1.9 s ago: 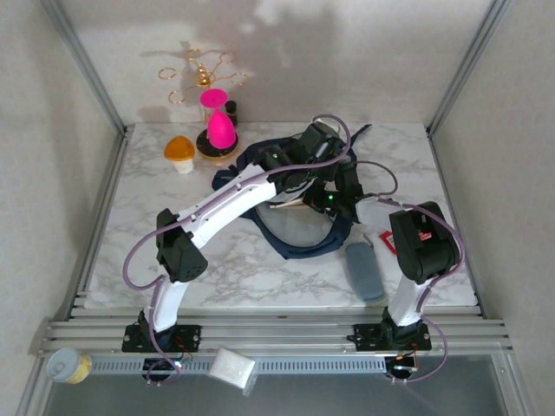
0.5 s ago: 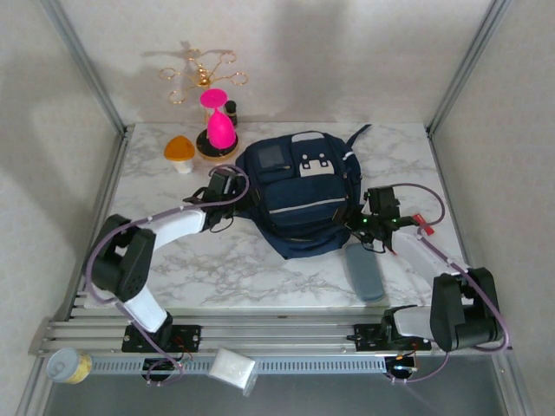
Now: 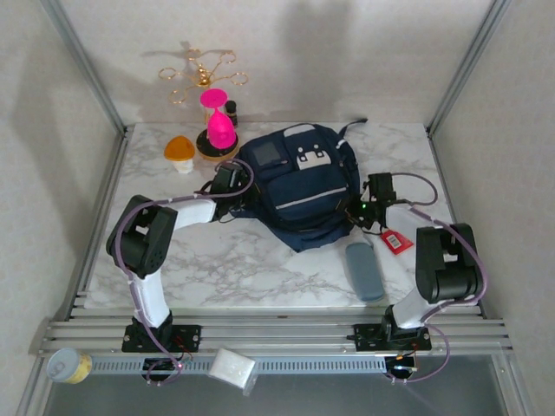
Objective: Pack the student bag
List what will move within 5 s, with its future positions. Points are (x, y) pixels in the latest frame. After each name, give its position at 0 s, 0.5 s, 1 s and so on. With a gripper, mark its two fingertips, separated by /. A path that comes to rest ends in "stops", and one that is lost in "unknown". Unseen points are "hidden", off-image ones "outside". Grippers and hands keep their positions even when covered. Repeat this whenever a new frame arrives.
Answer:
navy blue backpack: (297, 185) (290, 185) (284, 189) (280, 192) (280, 192) (280, 191) (280, 191) (280, 191) (278, 188) (276, 186) (272, 186)
left gripper: (255, 189)/(258, 196) (264, 217)/(266, 224) (256, 219)/(259, 226) (250, 221)/(253, 228) (249, 221)/(250, 227) (247, 223)/(249, 228) (247, 222)/(249, 227) (247, 222)/(249, 227) (256, 225)/(253, 238) (265, 229)/(258, 248) (267, 231)/(258, 253)
right gripper: (347, 209)/(349, 216) (343, 177)/(342, 183) (308, 203)/(307, 213) (276, 227)/(277, 240) (263, 233)/(265, 250) (262, 228)/(264, 242) (258, 226)/(260, 236) (253, 224)/(256, 231) (265, 231)/(267, 240) (276, 237)/(277, 250) (287, 242)/(288, 258)

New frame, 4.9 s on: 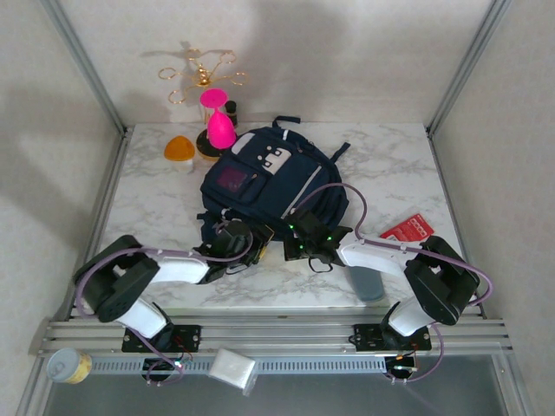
navy blue backpack: (274, 185) (264, 190) (255, 194) (252, 195) (252, 195) (246, 206) (237, 209) (237, 210) (237, 210) (237, 210) (228, 211)
left gripper: (271, 231)/(261, 257) (247, 229)/(246, 240) (232, 221)/(236, 228) (250, 231)/(241, 254) (263, 240)/(263, 246) (230, 249)/(232, 255) (197, 242)/(199, 247) (233, 229)/(234, 244) (290, 246)/(284, 263) (295, 243)/(286, 259) (268, 248)/(263, 261)
right gripper: (285, 242)/(286, 258) (292, 241)/(294, 258) (291, 243)/(295, 261) (288, 244)/(294, 263) (297, 244)/(301, 264) (305, 238)/(307, 261) (293, 242)/(299, 262) (291, 242)/(298, 263) (296, 246)/(302, 263) (297, 247)/(303, 263) (298, 230)/(303, 249)

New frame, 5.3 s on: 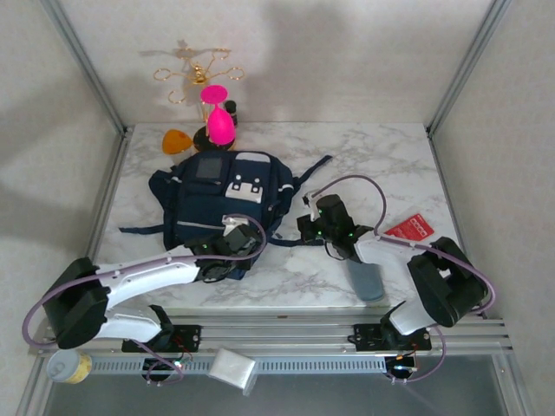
navy blue backpack: (223, 211) (222, 211) (221, 211) (221, 211) (221, 211) (222, 211) (222, 212) (223, 212) (226, 213) (247, 209) (268, 202)
left gripper: (252, 251)/(249, 263) (247, 251)/(243, 262) (243, 251)/(240, 261) (243, 251)/(239, 261) (242, 251)/(239, 260) (236, 244)/(234, 252) (229, 235)/(228, 243) (222, 227)/(223, 233) (224, 228)/(225, 234) (240, 222)/(241, 228) (264, 212)/(264, 219)
right gripper: (298, 220)/(304, 240) (286, 230)/(284, 248) (280, 233)/(275, 251) (282, 226)/(282, 244) (284, 219)/(288, 238) (278, 203)/(282, 220) (271, 186)/(273, 200) (264, 168)/(265, 180) (270, 170)/(271, 180) (298, 178)/(300, 185) (320, 185)/(323, 191)

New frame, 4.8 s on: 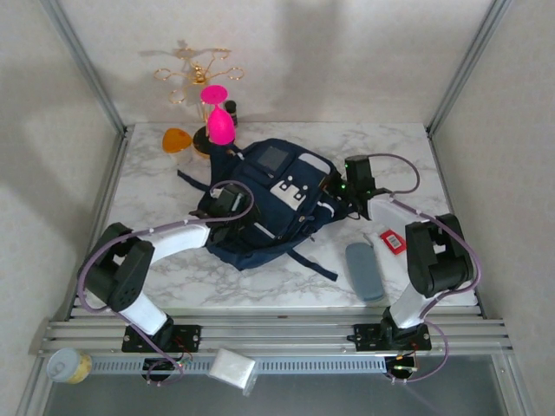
navy blue backpack: (271, 201) (263, 203) (256, 205) (250, 206) (249, 206) (247, 206) (247, 206) (245, 206) stops
left gripper: (256, 211)/(257, 217) (277, 215)/(276, 222) (297, 219)/(295, 227) (315, 222)/(311, 231) (320, 223)/(316, 233) (320, 224)/(317, 233) (321, 223)/(318, 231) (315, 224)/(312, 232) (306, 227)/(302, 236) (303, 226)/(298, 237) (291, 225)/(281, 243)
right gripper: (323, 183)/(325, 189) (317, 189)/(320, 195) (311, 195)/(314, 201) (306, 199)/(309, 205) (304, 200)/(307, 206) (302, 200)/(305, 206) (302, 200)/(305, 206) (300, 202)/(303, 208) stops

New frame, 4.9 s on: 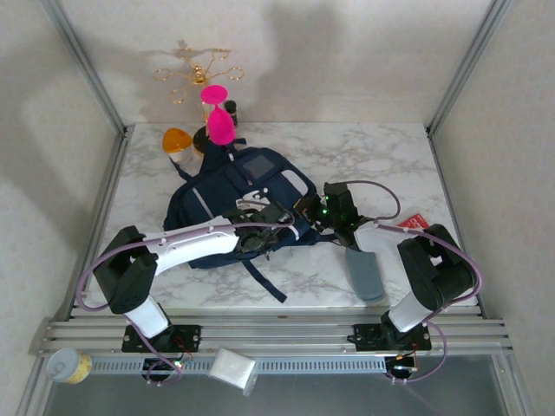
navy blue backpack: (240, 207) (243, 205) (245, 203) (245, 203) (245, 204) (247, 199) (249, 194) (253, 193) (259, 193) (266, 193) (271, 194)
left gripper: (293, 224)/(283, 243) (283, 231)/(275, 247) (273, 237)/(267, 250) (272, 237)/(266, 250) (269, 231)/(265, 243) (267, 234)/(263, 244) (264, 238)/(262, 246) (264, 239)/(261, 246) (264, 237)/(261, 245) (264, 236)/(262, 244) (261, 233)/(258, 241)
right gripper: (296, 204)/(299, 210) (299, 197)/(302, 203) (303, 190)/(305, 196) (300, 186)/(309, 201) (278, 199)/(289, 217) (284, 193)/(295, 210) (290, 187)/(300, 203) (293, 187)/(304, 202) (295, 191)/(306, 205) (298, 195)/(309, 208) (298, 197)/(311, 210)

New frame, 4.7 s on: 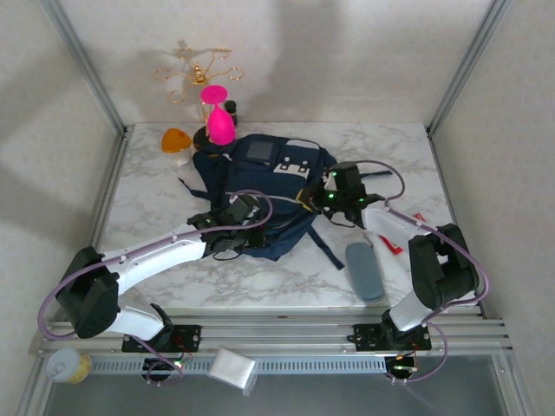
navy blue backpack: (268, 193) (273, 194) (278, 196) (283, 197) (286, 196) (290, 195) (278, 195) (277, 196) (283, 195) (288, 194) (289, 194)
left gripper: (265, 236)/(262, 244) (258, 231)/(256, 239) (251, 227)/(249, 234) (245, 223)/(243, 230) (245, 212)/(244, 220) (245, 202)/(245, 210) (224, 208)/(223, 215) (234, 217)/(233, 224) (260, 230)/(257, 239) (272, 235)/(268, 245) (267, 232)/(262, 242)
right gripper: (298, 197)/(310, 210) (298, 197)/(312, 211) (298, 197)/(314, 211) (298, 197)/(316, 212) (304, 193)/(321, 208) (310, 189)/(326, 204) (289, 189)/(306, 209) (275, 196)/(295, 213) (290, 192)/(309, 207) (283, 202)/(304, 221) (287, 198)/(307, 216)

